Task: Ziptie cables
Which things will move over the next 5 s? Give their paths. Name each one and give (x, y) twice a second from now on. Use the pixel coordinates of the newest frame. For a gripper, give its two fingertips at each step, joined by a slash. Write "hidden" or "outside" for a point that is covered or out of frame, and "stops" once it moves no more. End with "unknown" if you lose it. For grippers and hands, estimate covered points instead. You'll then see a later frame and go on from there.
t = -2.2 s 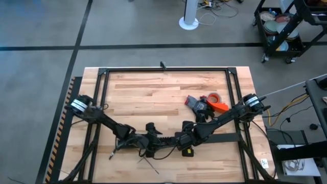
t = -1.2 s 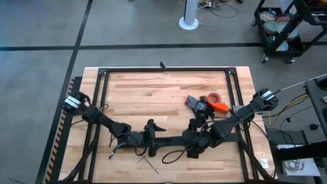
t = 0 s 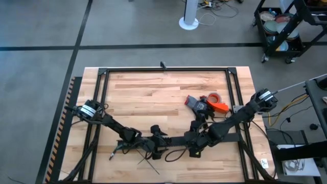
right gripper: (185, 134)/(184, 148) (182, 136)/(182, 146) (179, 137)/(179, 144) (177, 137)/(177, 145) (174, 138)/(175, 146) (174, 138)/(174, 146) (172, 139)/(173, 147) (172, 140)/(173, 147) (172, 140)/(173, 147) (174, 135)/(175, 147) (173, 136)/(174, 148)

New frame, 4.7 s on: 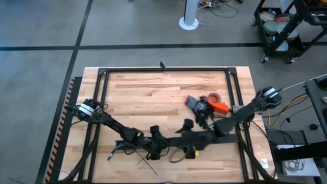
long black cable duct cover: (203, 140) (203, 140) (203, 140) (203, 141) (201, 141) (200, 142) (201, 143) (199, 144) stops
left gripper: (166, 139)/(166, 147) (166, 139)/(166, 147) (166, 139)/(166, 147) (165, 139)/(165, 147) (165, 140)/(165, 148) (165, 140)/(165, 148) (165, 140)/(165, 148) (165, 140)/(165, 148) (165, 141)/(164, 148) (158, 139)/(157, 151) (154, 139)/(153, 150)
right gripper: (174, 132)/(176, 147) (173, 138)/(173, 149) (172, 138)/(172, 147) (172, 138)/(172, 146) (170, 139)/(170, 147) (169, 140)/(170, 148) (170, 140)/(170, 147) (168, 140)/(168, 148) stops

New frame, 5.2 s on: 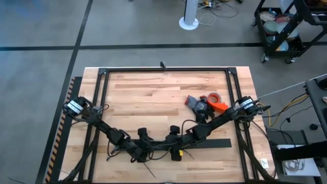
long black cable duct cover: (197, 144) (196, 144) (196, 144) (196, 144) (196, 145) (194, 145) (193, 144) (193, 145) (192, 146) stops
right gripper: (166, 141)/(166, 148) (165, 141)/(166, 148) (165, 141)/(165, 148) (165, 141)/(165, 148) (165, 141)/(165, 148) (162, 141)/(163, 149) (162, 141)/(162, 149) (161, 142)/(162, 149) (160, 142)/(161, 150) stops

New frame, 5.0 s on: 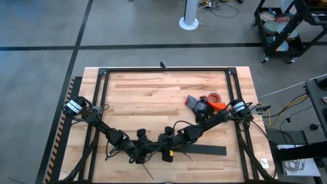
long black cable duct cover: (192, 148) (191, 147) (190, 146) (188, 145) (184, 145) stops
left gripper: (151, 142)/(150, 150) (151, 142)/(151, 149) (151, 142)/(151, 149) (152, 141)/(152, 149) (152, 141)/(152, 149) (149, 140)/(149, 151) (147, 139)/(145, 152) (146, 139)/(143, 153) (145, 141)/(142, 156) (145, 141)/(142, 159) (145, 139)/(142, 155)
right gripper: (159, 142)/(159, 150) (158, 142)/(158, 150) (157, 142)/(157, 149) (156, 141)/(156, 149) stops

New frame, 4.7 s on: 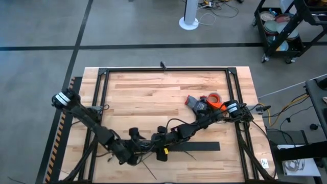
left gripper: (147, 140)/(143, 158) (144, 139)/(142, 153) (142, 140)/(141, 150) stops

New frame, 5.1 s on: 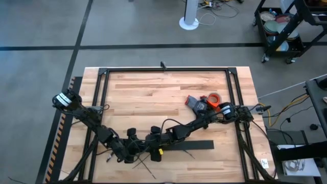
left gripper: (141, 143)/(140, 150) (142, 143)/(141, 150) (143, 141)/(140, 152) (137, 141)/(135, 152) (131, 141)/(130, 152) (129, 142)/(128, 151) stops

